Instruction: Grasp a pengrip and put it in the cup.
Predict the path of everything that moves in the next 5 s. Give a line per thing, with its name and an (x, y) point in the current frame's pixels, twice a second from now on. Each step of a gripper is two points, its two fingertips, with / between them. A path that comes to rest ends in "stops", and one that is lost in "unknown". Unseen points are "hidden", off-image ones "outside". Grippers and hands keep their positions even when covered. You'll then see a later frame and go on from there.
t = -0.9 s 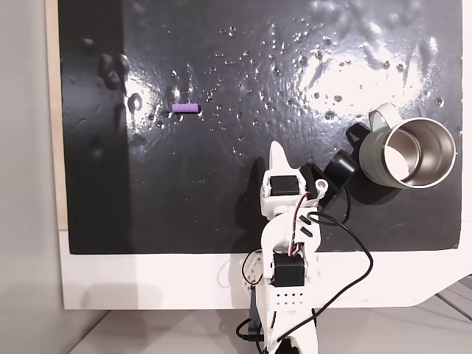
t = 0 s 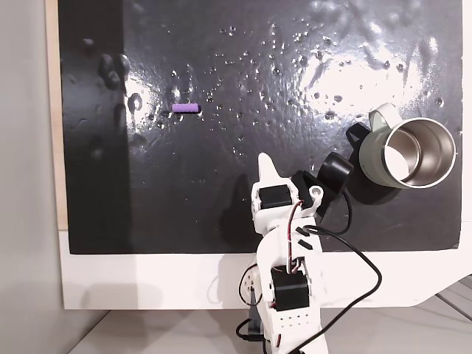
purple pen grip: (185, 108) (185, 108) (185, 108) hidden hidden hidden hidden hidden (327, 86) (396, 136) (407, 154)
gripper: (267, 156)/(267, 156) (234, 139)/(234, 139) (203, 102)/(205, 62) (189, 111)/(190, 75) (187, 111)/(187, 79) (185, 115)/(184, 96) (180, 113)/(180, 111) (171, 88)/(170, 86) (339, 92)/(340, 90) (424, 149)/(426, 148) (418, 163)/(446, 151)

